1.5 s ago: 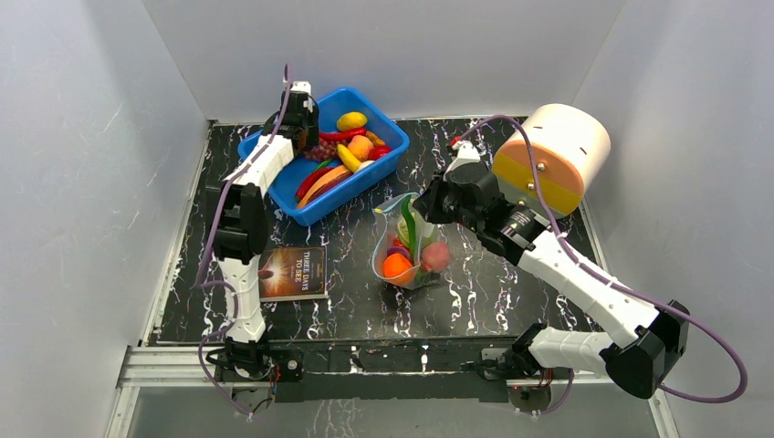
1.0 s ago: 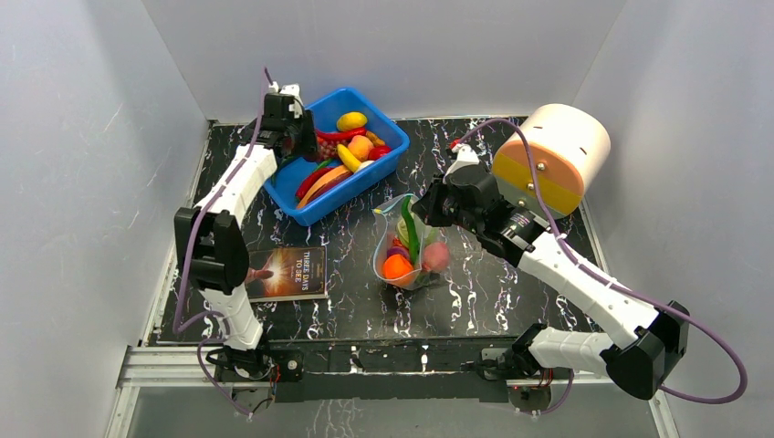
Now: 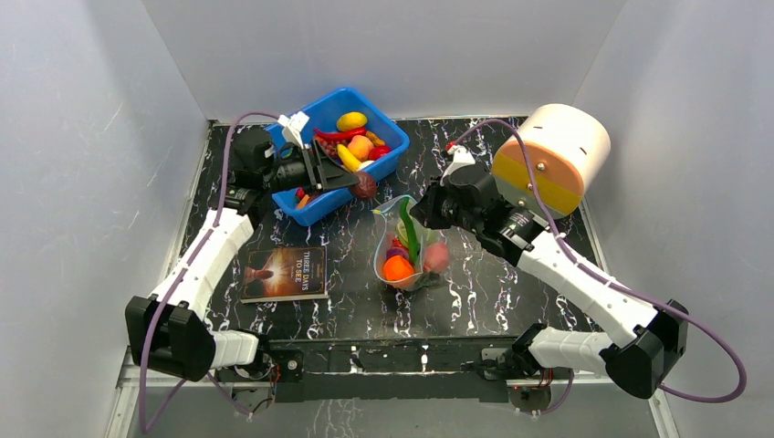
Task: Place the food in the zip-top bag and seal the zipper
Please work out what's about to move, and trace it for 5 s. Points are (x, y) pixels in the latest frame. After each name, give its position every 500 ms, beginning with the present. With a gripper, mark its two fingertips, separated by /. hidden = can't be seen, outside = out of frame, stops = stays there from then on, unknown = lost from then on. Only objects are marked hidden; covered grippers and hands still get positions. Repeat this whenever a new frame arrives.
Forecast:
dark red round fruit: (363, 186) (378, 216) (394, 245) (409, 272) (416, 277) (416, 277) (416, 277) (416, 276) (416, 274) (424, 263) (421, 266)
clear zip-top bag: (409, 244) (408, 251) (407, 257) (406, 264) (405, 271) (405, 271) (405, 270) (405, 270) (406, 268) (409, 265) (404, 270)
orange fruit: (398, 271) (399, 278) (400, 285) (404, 293) (418, 301) (418, 301) (418, 300) (417, 300) (421, 297) (431, 286) (427, 289)
long green pepper: (410, 230) (407, 233) (403, 236) (400, 239) (402, 246) stops
pale green cabbage: (410, 230) (407, 235) (404, 240) (401, 246) (400, 256) (400, 256) (400, 255) (400, 255) (397, 258) (388, 265) (381, 269)
purple onion: (398, 256) (397, 263) (396, 270) (396, 278) (403, 288) (403, 288) (403, 287) (403, 287) (403, 288) (404, 292) (402, 295)
red-orange fruit: (398, 248) (396, 254) (394, 260) (391, 267) (387, 278) (387, 278) (387, 278) (386, 278) (386, 281) (385, 290) (381, 294)
robot's left gripper: (353, 183)/(358, 180) (388, 224)/(392, 225) (387, 230)/(395, 232) (363, 215)/(375, 240) (351, 241)/(355, 270) (363, 254)/(364, 273) (371, 255)/(371, 266) (377, 258)/(377, 269) (376, 263)/(376, 263) (377, 256)/(377, 256) (378, 254)/(378, 254)
robot's right gripper: (412, 211)/(412, 211) (408, 209)/(408, 209) (406, 212)/(406, 212) (404, 219)/(404, 219) (403, 227)/(403, 227) (402, 229)/(402, 229) (401, 228)/(401, 228) (400, 227)/(400, 227) (399, 227)/(401, 225) (397, 220)/(407, 206) (381, 253)/(384, 234)

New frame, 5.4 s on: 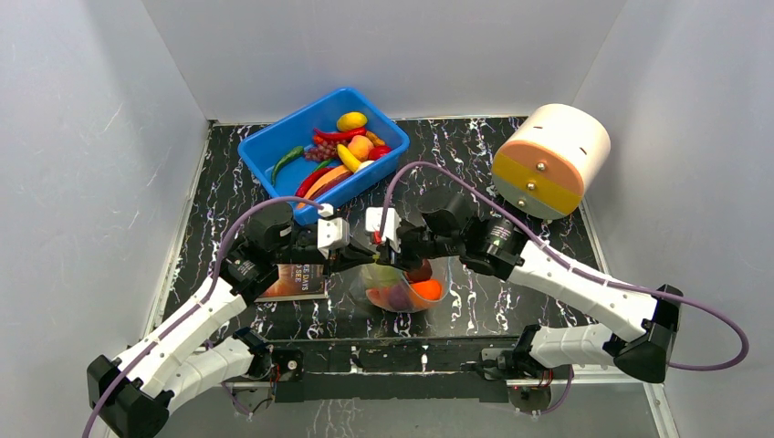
dark red round fruit: (418, 270) (415, 275) (415, 275) (414, 276) (418, 274) (427, 272) (431, 270) stops
robot's right gripper: (375, 260)/(376, 253) (376, 263)/(376, 262) (375, 264)/(375, 259) (371, 265)/(371, 262) (375, 259)/(375, 258) (386, 257)/(386, 256) (378, 262)/(378, 262) (379, 260)/(379, 260) (393, 259)/(393, 259) (386, 265)/(386, 265) (379, 263)/(379, 263)

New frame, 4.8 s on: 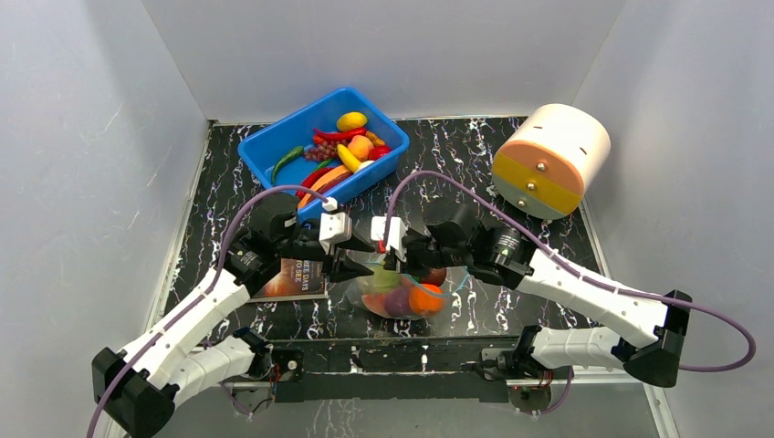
orange fruit: (426, 299) (424, 298) (422, 297) (421, 296) (419, 295) (418, 294) (416, 293) (414, 292) stops
purple onion: (399, 302) (398, 302) (397, 301) (395, 300) (394, 299) (393, 298) (391, 297) (390, 296) stops
red-orange fruit: (377, 301) (376, 300) (375, 299) (374, 298) (373, 297) (372, 295) (371, 294) (370, 293) stops
robot's left gripper: (375, 253)/(375, 270) (369, 257)/(369, 257) (354, 245)/(354, 245) (355, 238)/(358, 258) (366, 249)/(366, 257) (367, 252)/(367, 252) (367, 250)/(367, 250) (367, 250)/(367, 250) (368, 247)/(368, 247) stops
robot's right gripper: (383, 265)/(383, 265) (379, 259)/(379, 259) (390, 246)/(390, 246) (396, 252)/(396, 252) (389, 256)/(389, 255) (399, 224)/(406, 217) (413, 231)/(420, 228) (412, 233)/(416, 232) (412, 231)/(412, 231) (404, 255)/(405, 254) (403, 261)/(403, 261)

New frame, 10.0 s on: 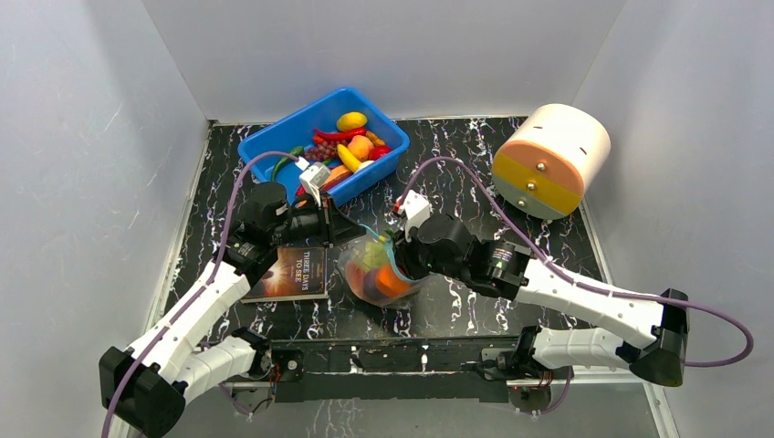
robot's right gripper: (392, 259)/(395, 256) (393, 250)/(399, 245) (391, 247)/(393, 245) (395, 245)/(401, 240) (396, 249)/(398, 247) (399, 246)/(400, 246) (396, 266)/(396, 266) (390, 275)/(390, 275) (390, 276)/(390, 276) (400, 273)/(400, 273) (403, 274)/(403, 274)

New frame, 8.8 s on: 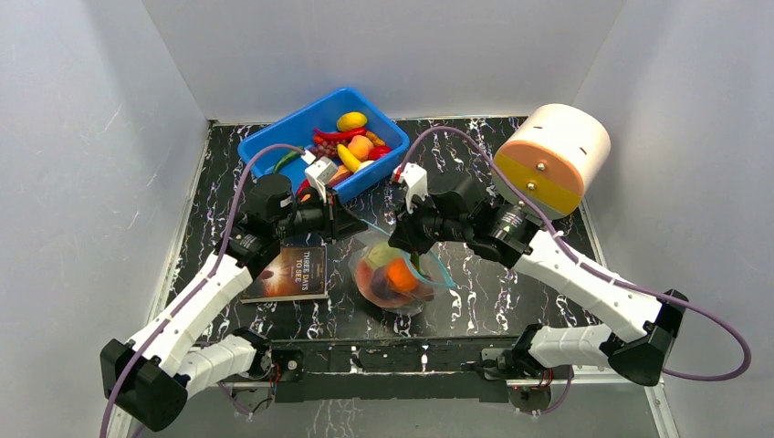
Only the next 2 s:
pale green cabbage: (382, 253) (380, 257) (377, 262) (375, 266) (372, 270)
red-orange fruit: (368, 279) (367, 284) (367, 289) (366, 294) (365, 298)
robot's left gripper: (365, 223)/(365, 223) (357, 219)/(362, 237) (375, 247)/(375, 257) stops
robot's right gripper: (392, 243)/(392, 242) (389, 261)/(389, 261) (384, 262)/(385, 262) (400, 249)/(405, 244) (412, 244)/(418, 242)

